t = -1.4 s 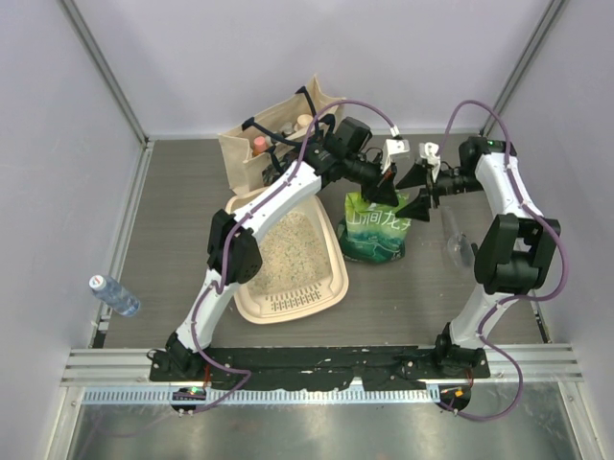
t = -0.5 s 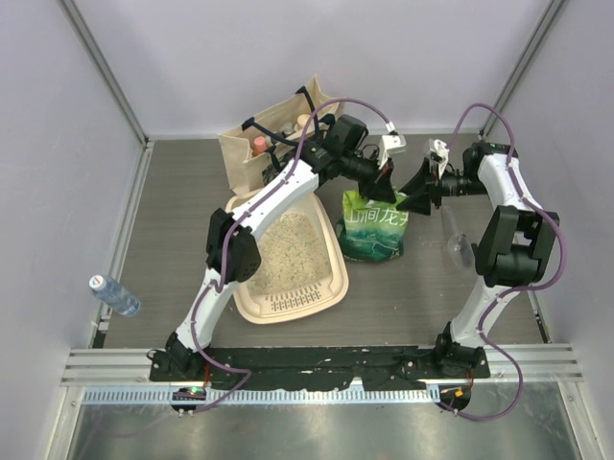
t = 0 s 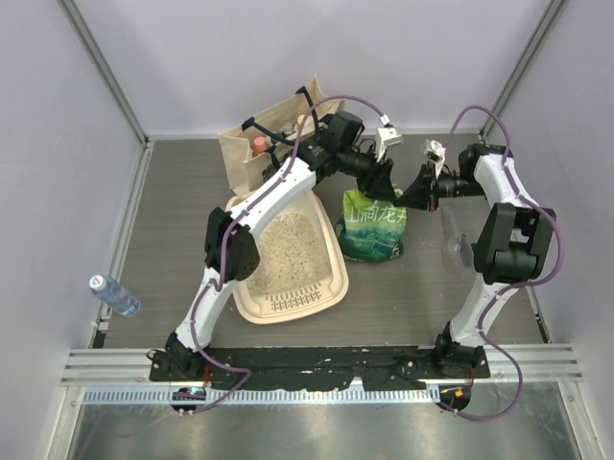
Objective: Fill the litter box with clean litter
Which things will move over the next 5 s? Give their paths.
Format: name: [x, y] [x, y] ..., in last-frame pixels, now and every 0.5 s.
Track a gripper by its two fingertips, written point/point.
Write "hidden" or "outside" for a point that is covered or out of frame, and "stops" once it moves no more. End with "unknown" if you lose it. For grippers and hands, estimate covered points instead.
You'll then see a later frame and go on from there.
green litter bag: [372, 225] [376, 218] [380, 211] [387, 202] [385, 202] [382, 203] [388, 204] [394, 204] [394, 205] [394, 202] [394, 199]
robot's left gripper: [393, 190]/[396, 199] [343, 162]/[356, 177] [350, 179]/[361, 193] [372, 186]/[372, 186] [369, 187]/[369, 187] [367, 186]/[367, 186] [353, 189]/[357, 189] [357, 181]/[368, 183] [366, 173]/[377, 178] [372, 173]/[378, 177] [377, 172]/[378, 172]
robot's right gripper: [395, 202]/[395, 202] [396, 199]/[396, 199] [400, 197]/[400, 197] [414, 190]/[415, 189] [410, 193]/[410, 191] [409, 192]/[409, 192] [410, 191]/[410, 191] [424, 174]/[423, 178] [430, 174]/[427, 185] [426, 188]/[428, 187] [426, 188]/[426, 188]

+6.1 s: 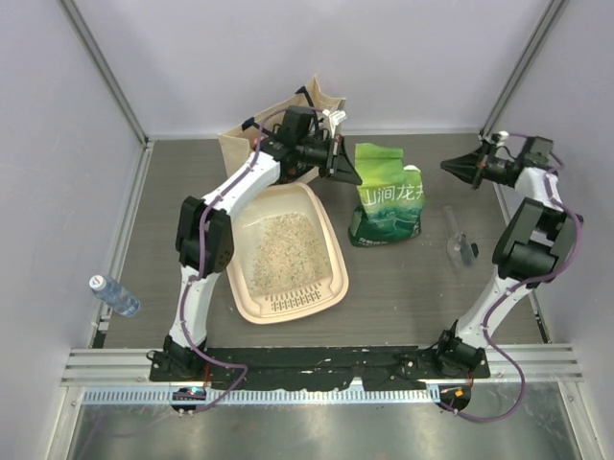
green litter bag: [387, 196] [371, 187] [371, 189] [371, 189] [371, 189] [371, 189] [371, 189] [370, 188] [370, 186] [370, 185] [372, 194]
robot's left gripper: [361, 181]/[361, 181] [351, 168]/[354, 168] [349, 169]/[358, 172] [344, 163]/[353, 166] [343, 164]/[352, 168] [342, 166]/[350, 170] [342, 166]/[350, 170] [342, 165]/[350, 168] [344, 162]/[351, 165] [349, 163]/[350, 163] [351, 180]/[351, 180]
robot's right gripper: [442, 165]/[442, 165] [440, 149]/[435, 159] [435, 128]/[430, 137] [426, 142]/[448, 124] [407, 198]/[410, 176] [402, 183]/[409, 161] [391, 173]/[395, 154] [391, 173]/[391, 164] [390, 171]/[391, 166] [395, 170]/[395, 170] [397, 187]/[397, 187]

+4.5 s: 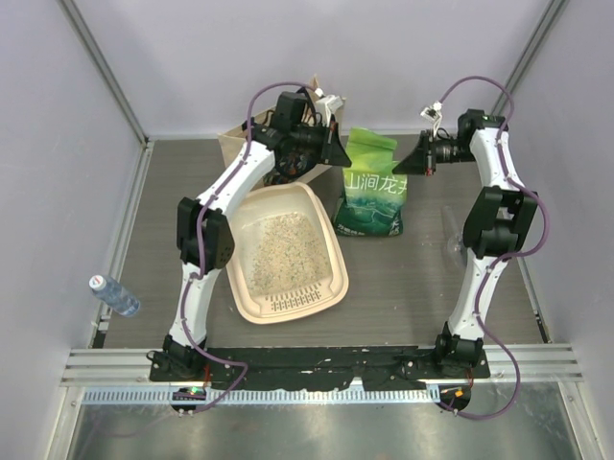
green litter bag: [370, 185] [372, 194] [380, 191] [397, 186] [394, 187] [391, 187] [390, 188] [389, 189] stops
robot's left gripper: [349, 163]/[350, 163] [351, 180]/[351, 180] [350, 174]/[350, 174] [328, 153]/[342, 167] [398, 165]/[388, 198] [409, 183]/[397, 211] [412, 163]/[402, 191] [409, 177]/[404, 191] [408, 185]/[408, 185] [403, 185]/[403, 185] [396, 185]/[396, 185]
robot's right gripper: [395, 171]/[395, 171] [397, 187]/[397, 187] [398, 174]/[398, 174] [422, 170]/[422, 170] [414, 173]/[414, 173] [414, 177]/[414, 177] [413, 180]/[413, 180] [413, 180]/[413, 180] [413, 179]/[413, 181] [446, 144]/[447, 154] [436, 207]/[444, 189]

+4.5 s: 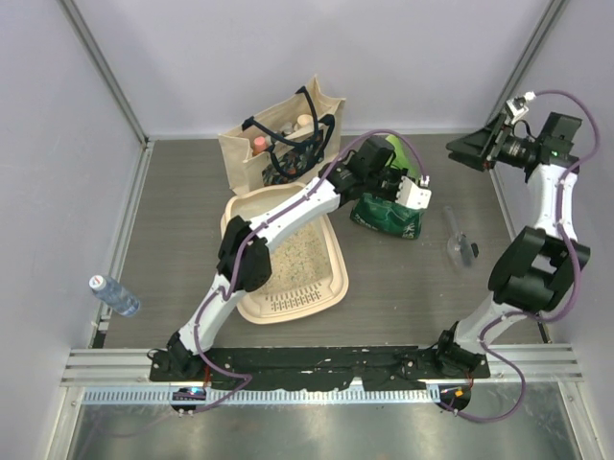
robot's left gripper: [403, 185]/[402, 185] [396, 185]/[396, 185] [396, 186]/[396, 186] [392, 184]/[392, 184] [391, 184]/[391, 184] [392, 170]/[395, 188] [403, 166]/[404, 181] [398, 181]/[398, 188] stops
robot's right gripper: [446, 146]/[448, 154] [436, 208]/[443, 189] [411, 213]/[412, 188] [406, 201]/[409, 177] [402, 190]/[405, 171] [403, 190]/[403, 190] [404, 187]/[404, 187] [405, 187]/[405, 187] [420, 185]/[426, 169] [473, 234]/[492, 230] [490, 247]/[506, 248]

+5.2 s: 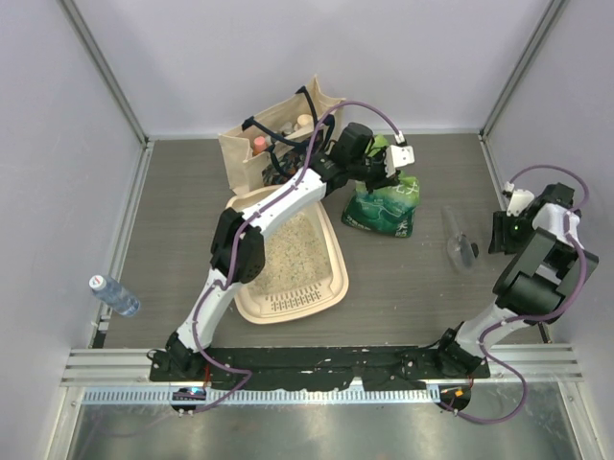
black bag clip: [467, 250] [467, 250] [467, 250] [465, 250] [481, 235] [483, 186] [454, 170] [439, 160] [426, 158] [417, 158] [414, 156]
clear plastic scoop: [458, 241] [444, 240] [444, 240] [454, 241] stops
robot's left gripper: [398, 182]/[398, 182] [397, 182]/[397, 183] [397, 183]/[397, 183] [397, 182]/[397, 183] [397, 182]/[397, 183] [398, 173]/[401, 189] [401, 145]/[409, 168] [404, 146]/[410, 154] [414, 153]/[419, 157] [415, 154]/[418, 156] [413, 153]/[413, 153]
robot's right gripper: [490, 251]/[505, 252] [472, 246]/[487, 245] [473, 246]/[480, 246] [474, 250]/[477, 251] [487, 233]/[487, 233] [479, 173]/[479, 173] [460, 169]/[460, 169] [448, 161]/[448, 161] [433, 158]/[433, 158] [428, 160]/[428, 160] [428, 158]/[428, 158]

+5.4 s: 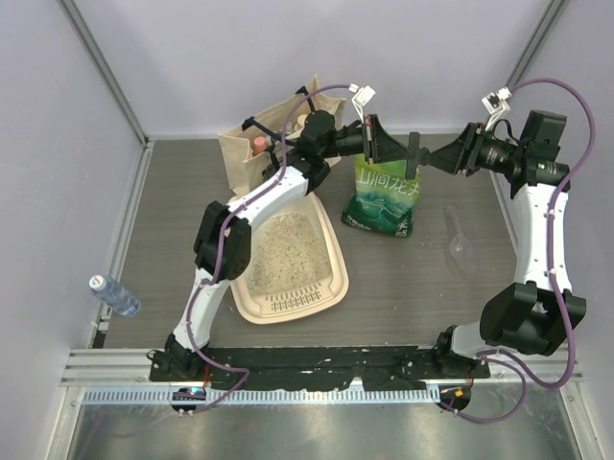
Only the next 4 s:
black bag clip: [414, 155] [411, 156] [408, 157] [408, 156] [409, 156] [409, 155] [421, 148] [436, 139] [448, 133]
robot's left gripper: [413, 153]/[413, 153] [406, 153]/[406, 153] [406, 154]/[406, 154] [406, 154]/[406, 154] [406, 153]/[406, 153] [406, 151]/[406, 151] [406, 151]/[406, 151] [394, 142]/[397, 148] [396, 129]/[406, 144]
robot's right gripper: [424, 158]/[431, 157] [418, 161]/[424, 160] [416, 153]/[419, 151] [415, 156]/[417, 155] [415, 158]/[416, 157] [415, 158]/[415, 157] [415, 157]/[416, 157] [441, 143]/[442, 143] [456, 134]/[461, 136]

